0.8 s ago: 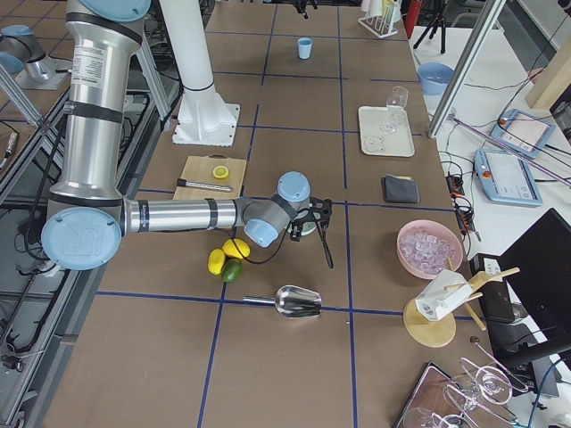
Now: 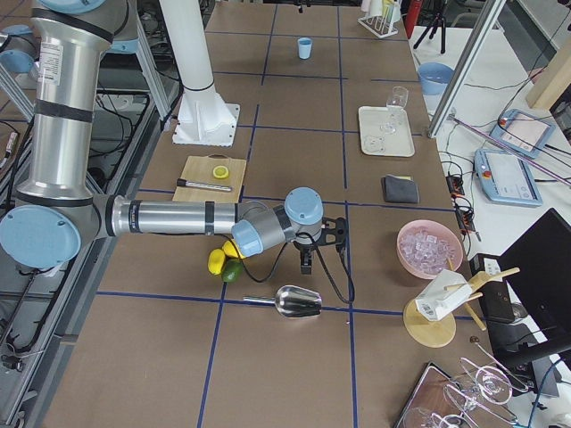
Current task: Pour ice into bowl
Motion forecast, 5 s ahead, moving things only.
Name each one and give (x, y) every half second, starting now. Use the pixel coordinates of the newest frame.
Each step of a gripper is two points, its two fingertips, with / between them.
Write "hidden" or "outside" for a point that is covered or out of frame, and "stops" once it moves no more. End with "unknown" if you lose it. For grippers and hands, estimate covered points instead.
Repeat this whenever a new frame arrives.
robot's left gripper: (308, 6)/(301, 12) outside/(304, 6) outside outside outside outside outside stops
robot's right gripper: (308, 240)/(308, 268) (301, 249)/(304, 279) (298, 248)/(302, 278) (296, 249)/(300, 279) (296, 251)/(299, 281) (296, 250)/(299, 280) (296, 250)/(299, 280) (296, 250)/(298, 280) (296, 250)/(300, 280) (297, 255)/(301, 284) (297, 256)/(302, 285)

